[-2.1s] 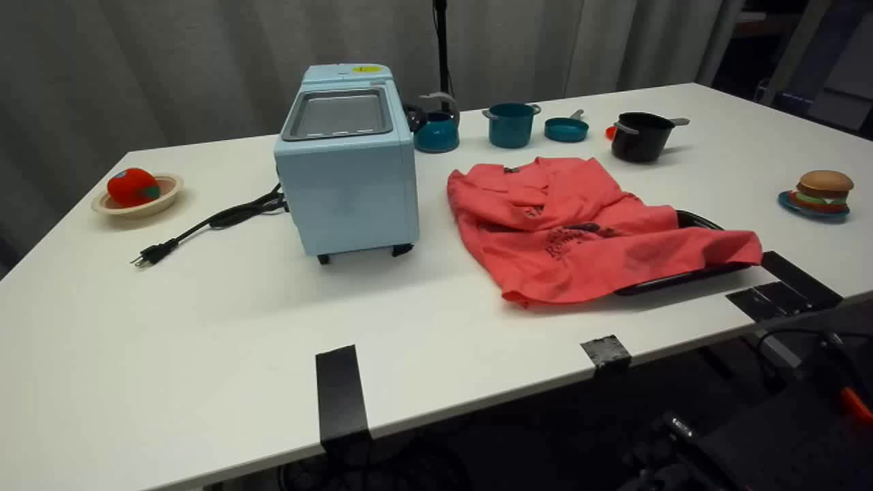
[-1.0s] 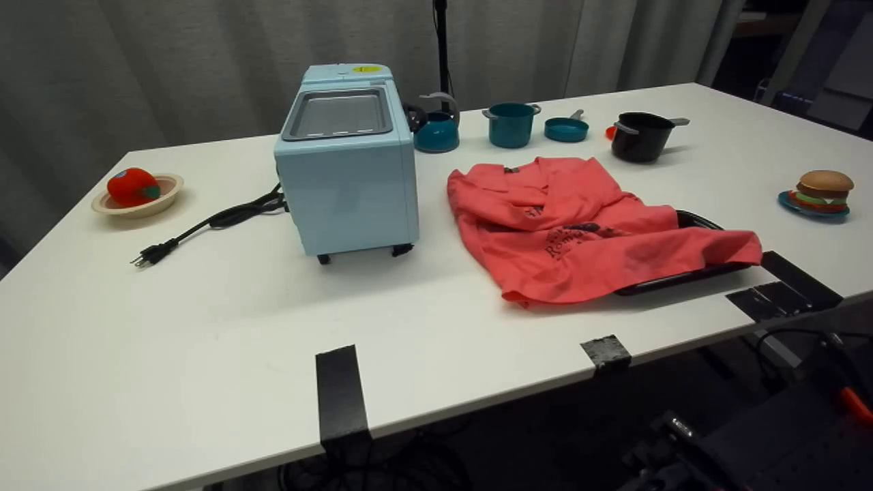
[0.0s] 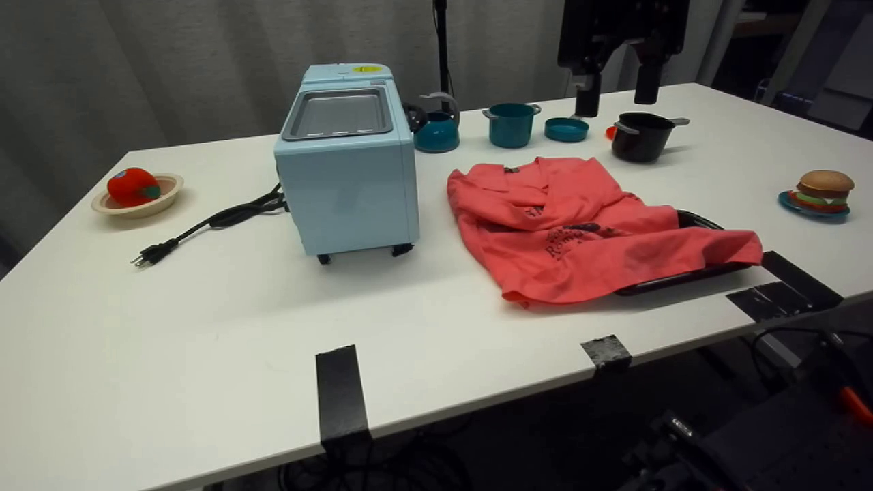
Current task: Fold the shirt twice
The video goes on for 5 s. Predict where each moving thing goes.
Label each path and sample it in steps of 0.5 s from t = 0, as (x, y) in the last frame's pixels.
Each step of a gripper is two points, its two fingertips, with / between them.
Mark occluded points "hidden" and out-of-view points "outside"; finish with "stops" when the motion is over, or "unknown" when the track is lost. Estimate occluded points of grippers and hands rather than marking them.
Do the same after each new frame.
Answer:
red shirt: (576, 232) (576, 232) (576, 232) (575, 232) (575, 232) (574, 230) (573, 226) (562, 217) (537, 200) (523, 192) (526, 199)
gripper: (646, 102)/(592, 115) (639, 108)/(587, 122) (596, 165)/(554, 183) (567, 239)/(533, 266) (547, 283)/(519, 317) (527, 296)/(512, 318) (518, 278)/(515, 281) (486, 195)/(483, 198) (458, 128)/(455, 130) (472, 98)/(468, 101) (482, 74)/(459, 90)

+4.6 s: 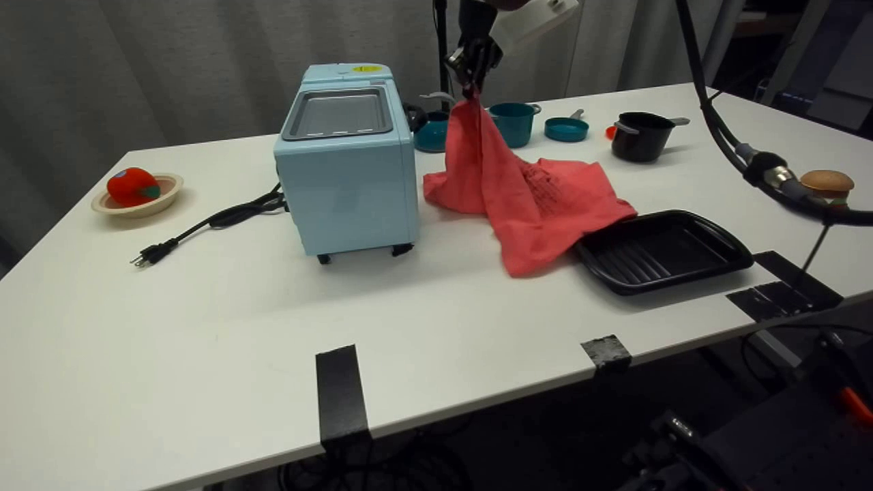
red shirt: (522, 192) (527, 201) (531, 207) (531, 207) (531, 207) (531, 207) (531, 207) (531, 206) (530, 198) (531, 180) (539, 166)
gripper: (475, 91)/(467, 96) (486, 82)/(459, 101) (507, 131)/(473, 153) (523, 186)/(487, 211) (545, 240)/(510, 269) (535, 245)/(514, 262) (528, 258)/(527, 258) (527, 261)/(526, 262) (511, 214)/(510, 214) (524, 128)/(523, 128) (557, 74)/(557, 74)

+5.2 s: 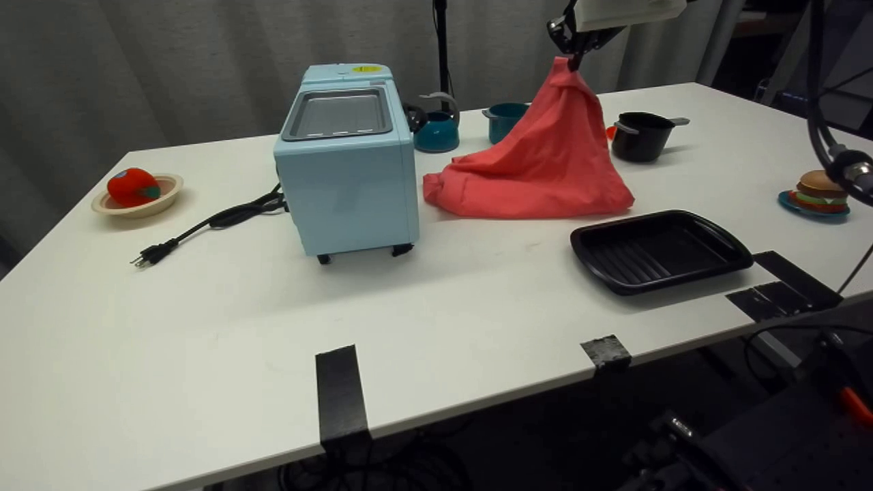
red shirt: (543, 161) (529, 187) stops
gripper: (572, 66)/(571, 67) (585, 60)/(561, 62) (561, 61)/(514, 58) (535, 62)/(487, 55) (537, 69)/(489, 64) (528, 115)/(483, 113) (505, 148)/(463, 150) (487, 164)/(447, 171) (475, 172)/(437, 182) (465, 165)/(428, 174) (467, 160)/(430, 169)

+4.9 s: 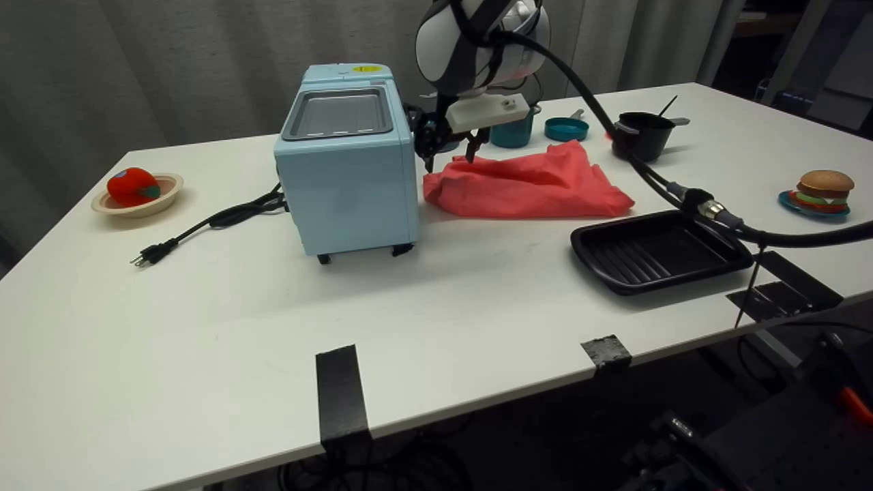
gripper: (467, 161)/(430, 170) (467, 159)/(431, 168) (466, 171)/(429, 181) (465, 192)/(435, 201) (462, 192)/(453, 194) (443, 172)/(440, 172) (453, 145)/(450, 145) (495, 119)/(491, 119) (547, 146)/(544, 146) (573, 157)/(549, 161) (581, 130)/(540, 136)

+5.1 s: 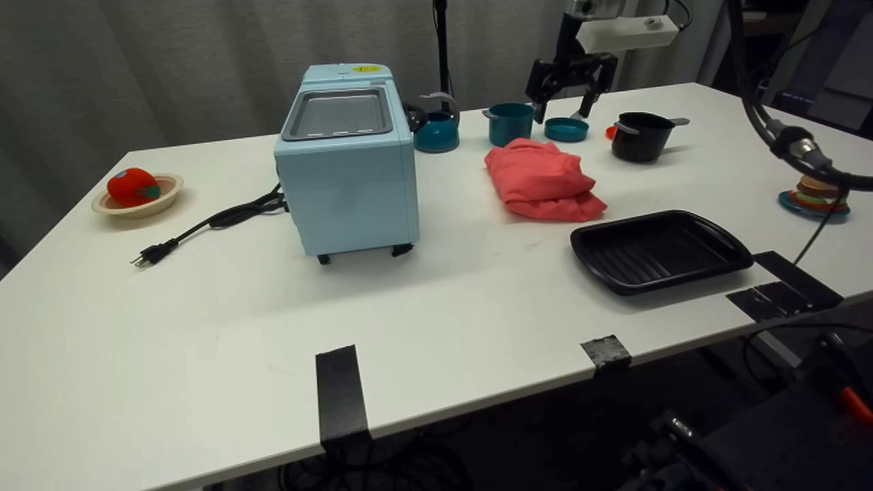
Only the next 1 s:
gripper: (582, 116)/(540, 122) (587, 46)/(543, 53) (604, 7)/(556, 13)

